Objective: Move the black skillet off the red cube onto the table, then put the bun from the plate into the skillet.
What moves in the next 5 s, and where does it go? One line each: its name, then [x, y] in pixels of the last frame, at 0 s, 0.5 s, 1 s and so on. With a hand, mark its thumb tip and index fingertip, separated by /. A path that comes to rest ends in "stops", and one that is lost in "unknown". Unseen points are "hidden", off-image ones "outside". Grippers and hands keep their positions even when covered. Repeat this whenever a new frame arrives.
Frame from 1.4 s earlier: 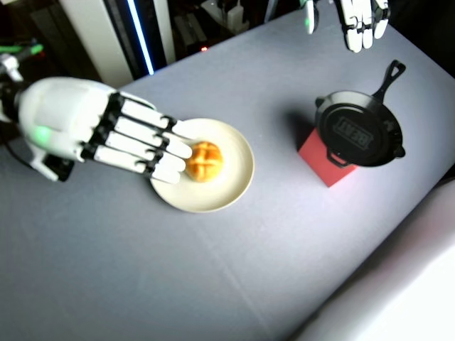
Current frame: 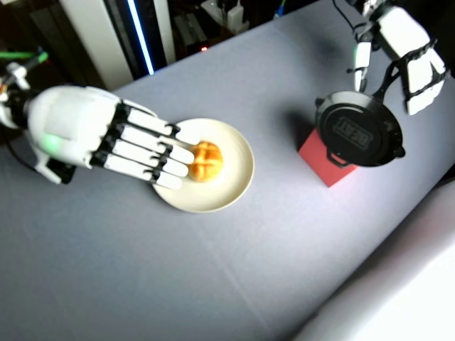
black skillet: [360, 126] [361, 126] [363, 124] [347, 96] [314, 74] [286, 72] [282, 91] [280, 92] [278, 94] stops
left white robot hand: [157, 119]/[199, 139] [159, 120]/[199, 142] [159, 120]/[198, 143] [160, 119]/[199, 142] [160, 119]/[199, 143] [160, 119]/[199, 143] [161, 120]/[201, 143] [169, 126]/[206, 141] [176, 131]/[212, 139] [184, 138]/[217, 140] [194, 146]/[226, 145]
right white robot hand: [358, 91]/[412, 114] [362, 92]/[387, 105] [363, 87]/[384, 98] [351, 58]/[373, 70] [329, 38]/[349, 53] [309, 37]/[325, 56] [302, 54]/[319, 71] [299, 49]/[326, 60] [295, 44]/[333, 50] [292, 40]/[339, 42] [292, 41]/[342, 46]

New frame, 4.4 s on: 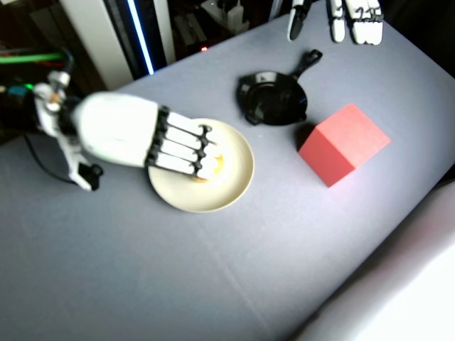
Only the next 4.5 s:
golden bun: [204, 161] [204, 161] [206, 165] [206, 165] [207, 165] [208, 164] hidden hidden [271, 87] hidden
left white robot hand: [182, 136]/[216, 138] [191, 148]/[223, 147] [208, 138]/[240, 135] [205, 135]/[246, 135] [202, 136]/[246, 140] [198, 147]/[228, 161] [218, 125]/[239, 132] [252, 91]/[274, 92] [270, 66]/[303, 61] [267, 53]/[318, 43]
right white robot hand: [292, 40]/[338, 41] [292, 41]/[341, 46] [294, 41]/[343, 47] [294, 37]/[347, 43] [293, 33]/[349, 39] [292, 34]/[347, 41] [292, 35]/[347, 41] [310, 22]/[371, 26] [323, 11]/[387, 14] [323, 10]/[387, 12]

